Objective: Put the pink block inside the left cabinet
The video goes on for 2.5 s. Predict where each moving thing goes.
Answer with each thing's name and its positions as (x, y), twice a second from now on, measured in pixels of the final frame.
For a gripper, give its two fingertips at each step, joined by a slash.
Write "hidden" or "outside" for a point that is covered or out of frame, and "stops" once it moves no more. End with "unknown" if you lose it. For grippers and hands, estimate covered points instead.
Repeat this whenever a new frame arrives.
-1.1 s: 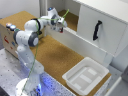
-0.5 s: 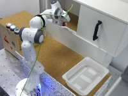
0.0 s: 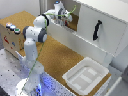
gripper: (68, 22)/(66, 21) (68, 22)/(66, 21) (68, 22)/(63, 20) (62, 26)/(57, 24) (60, 27)/(55, 25) (60, 27)/(55, 26)

